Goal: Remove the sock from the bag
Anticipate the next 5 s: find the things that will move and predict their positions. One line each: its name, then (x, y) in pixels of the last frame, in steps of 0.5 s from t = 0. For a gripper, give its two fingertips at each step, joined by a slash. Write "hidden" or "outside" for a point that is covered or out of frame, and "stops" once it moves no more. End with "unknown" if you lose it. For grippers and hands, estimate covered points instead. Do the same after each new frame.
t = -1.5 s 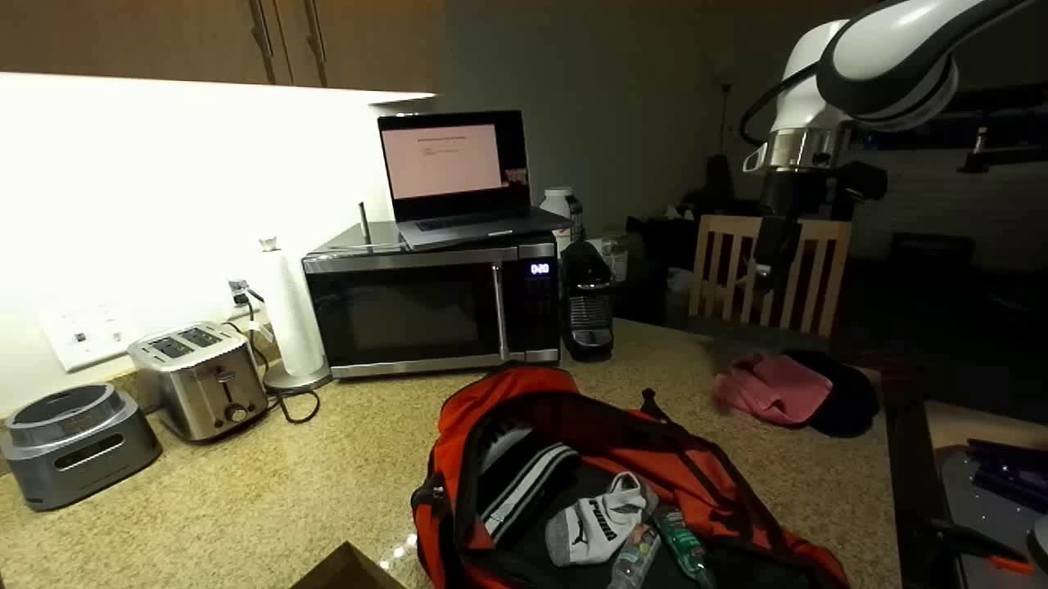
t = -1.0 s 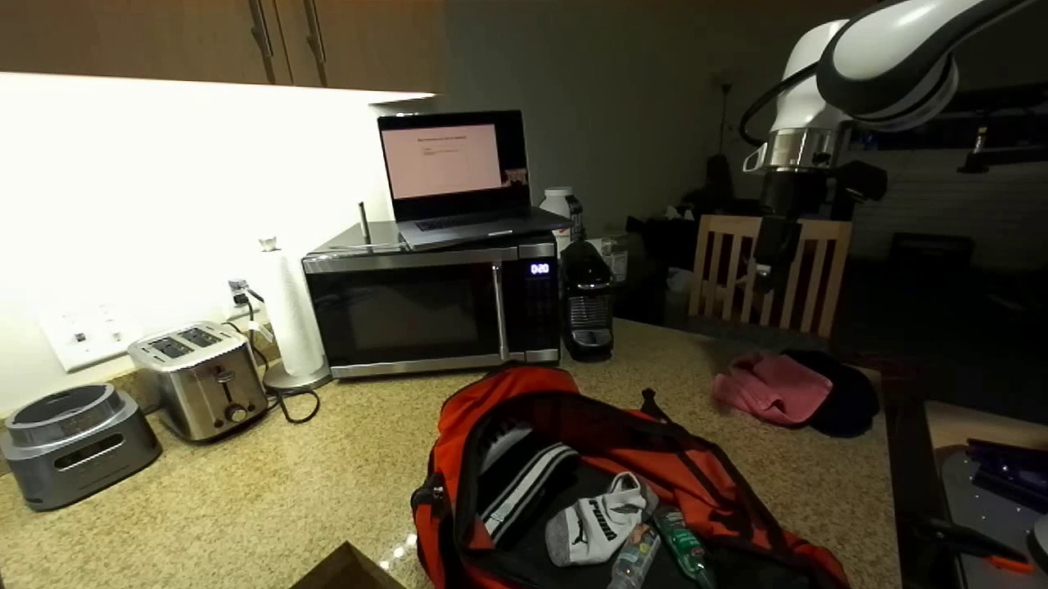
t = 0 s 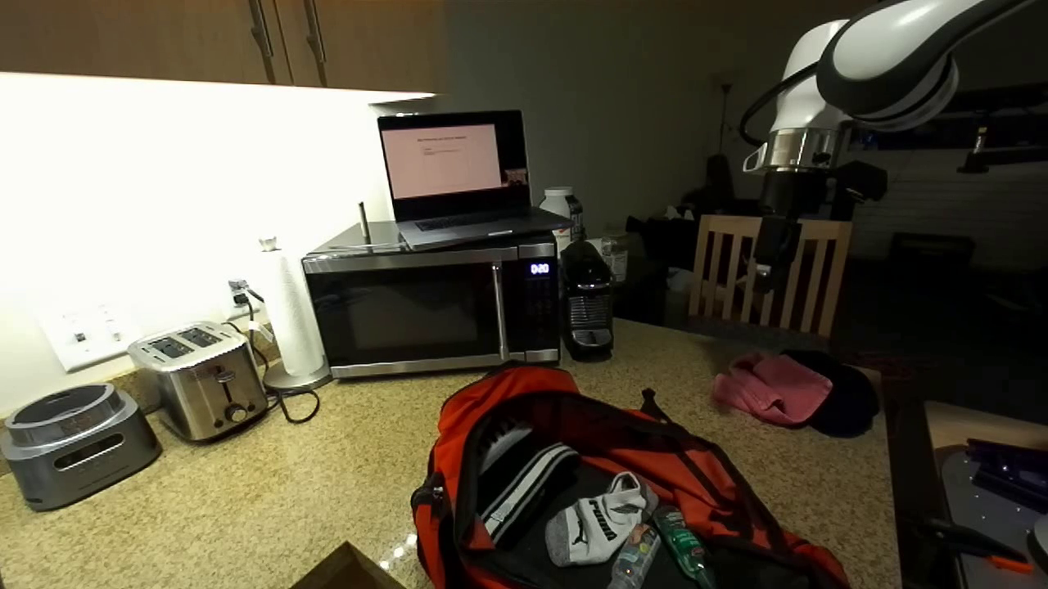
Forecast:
black robot gripper: (761, 291)/(775, 281) (751, 297)/(766, 288) (737, 305)/(754, 295) (700, 326)/(719, 312) (667, 344)/(691, 327) (647, 359)/(679, 336) (639, 366)/(675, 340) (651, 384)/(683, 354) (658, 399)/(689, 365) (648, 408)/(681, 378) (637, 417)/(672, 391)

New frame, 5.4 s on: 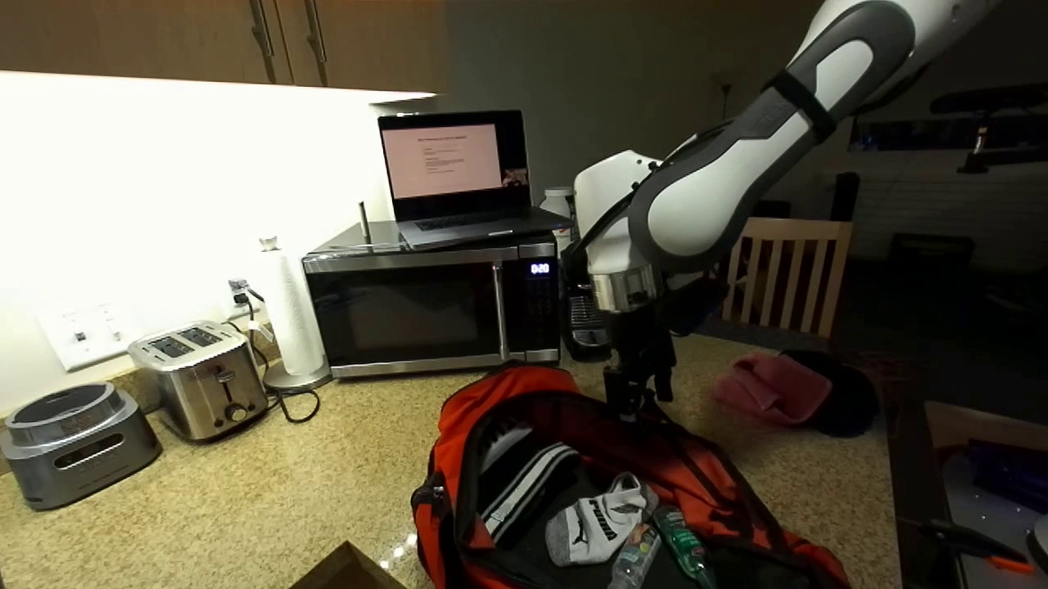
black robot gripper: (629, 424)/(665, 401) (598, 454)/(646, 432) (587, 473)/(637, 453) (589, 486)/(635, 467) (598, 497)/(640, 476) (611, 510)/(647, 487) (618, 519)/(649, 497) (618, 520)/(644, 502) (617, 514)/(637, 500) (615, 508)/(630, 498) (616, 492)/(629, 486)

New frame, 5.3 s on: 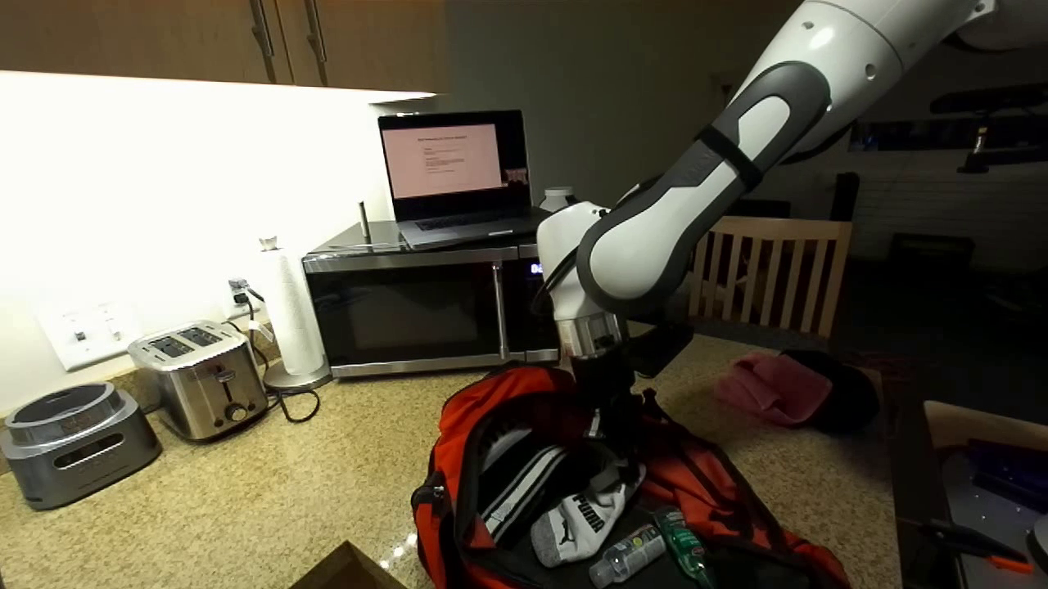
white and grey Puma sock: (586, 515) (606, 509) (625, 502) (640, 497) stops
black robot gripper: (619, 479)/(630, 474) (634, 444)/(644, 439) (648, 408)/(657, 403) (661, 383)/(670, 376) (664, 401)/(678, 382) (667, 419)/(687, 388) (664, 429)/(686, 398) (656, 434)/(679, 410) (650, 447)/(674, 424) (645, 458)/(670, 437) (643, 464)/(672, 444)

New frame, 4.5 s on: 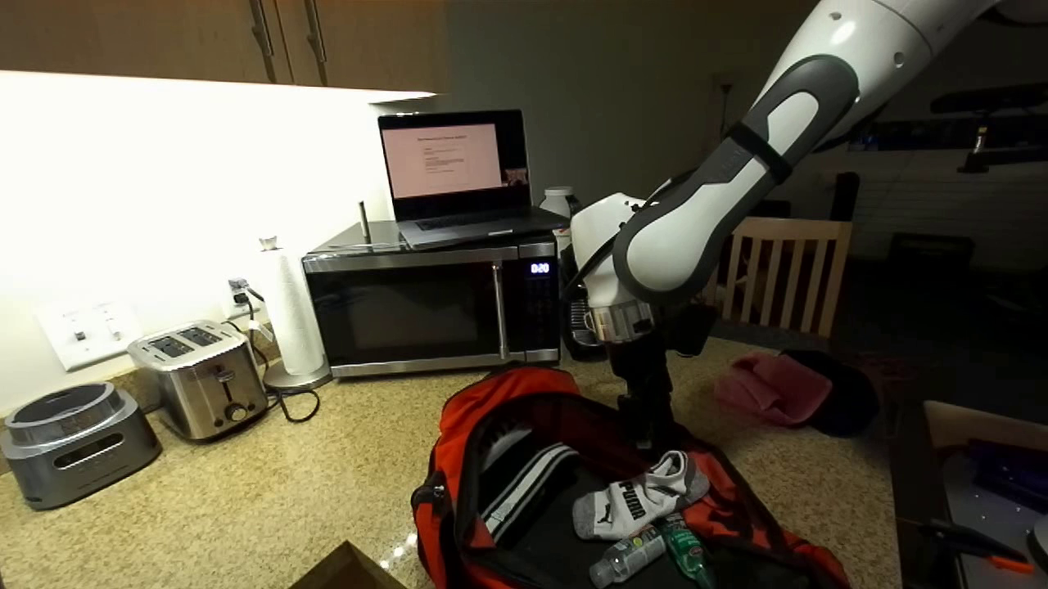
black robot gripper: (645, 458)/(670, 437) (643, 464)/(672, 444) (641, 469)/(673, 450) (640, 471)/(678, 453) (640, 465)/(687, 446) (646, 467)/(688, 447) (655, 472)/(688, 451) (667, 478)/(688, 455) (665, 479)/(680, 456) (654, 481)/(671, 456) (647, 486)/(666, 460)

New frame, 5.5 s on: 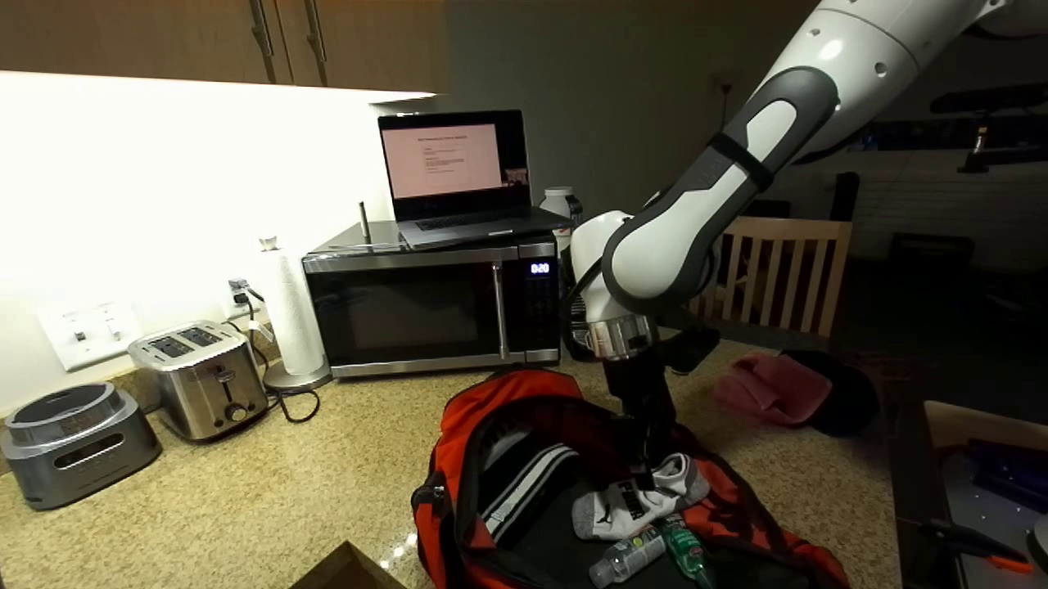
white and grey Puma sock: (640, 497) (642, 499) (639, 492) (635, 485) (631, 473) (627, 425) (626, 384) (632, 364) (638, 344) (630, 333) (606, 333)
black robot gripper: (644, 489)/(668, 465) (657, 495)/(671, 472) (654, 480)/(666, 462) (650, 463)/(661, 450) (646, 441)/(656, 433) (644, 389)/(654, 383) (644, 346)/(653, 341) (650, 329)/(660, 324) (656, 312)/(666, 308) (645, 305)/(654, 302) (612, 309)/(621, 308)

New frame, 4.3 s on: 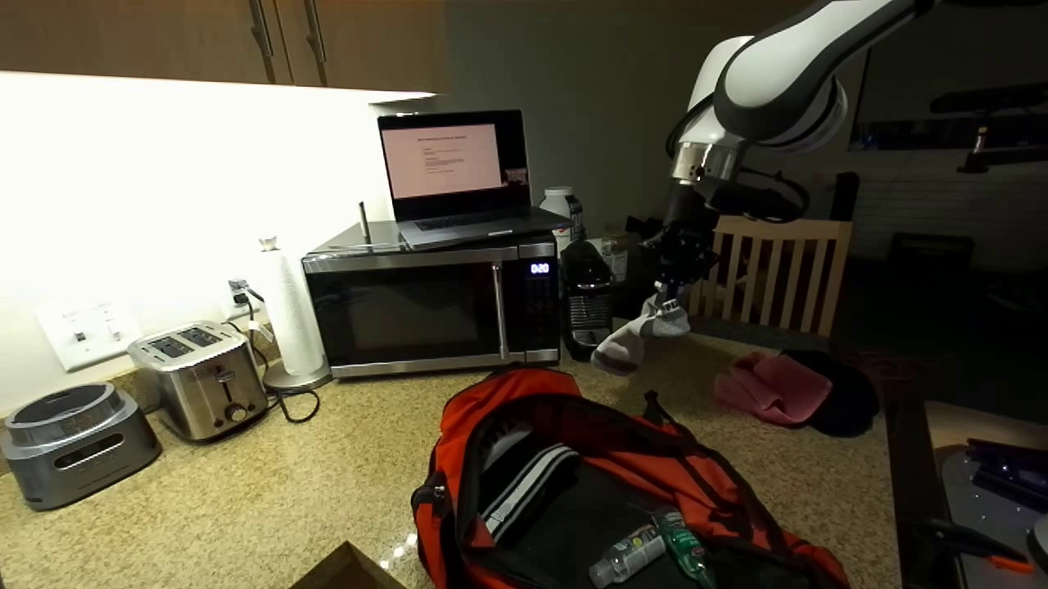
white and grey Puma sock: (642, 334) (617, 333) (593, 332) (567, 340) (558, 351) (563, 352) (567, 348) (571, 344) (571, 343) (573, 339) (581, 326)
black robot gripper: (660, 303)/(670, 299) (627, 307)/(637, 305) (594, 312)/(604, 311) (565, 322)/(575, 321) (557, 334)/(567, 332) (562, 334)/(572, 333) (565, 328)/(575, 326) (569, 322)/(579, 320) (570, 320)/(580, 318) (572, 315)/(582, 314) (580, 299)/(589, 298)

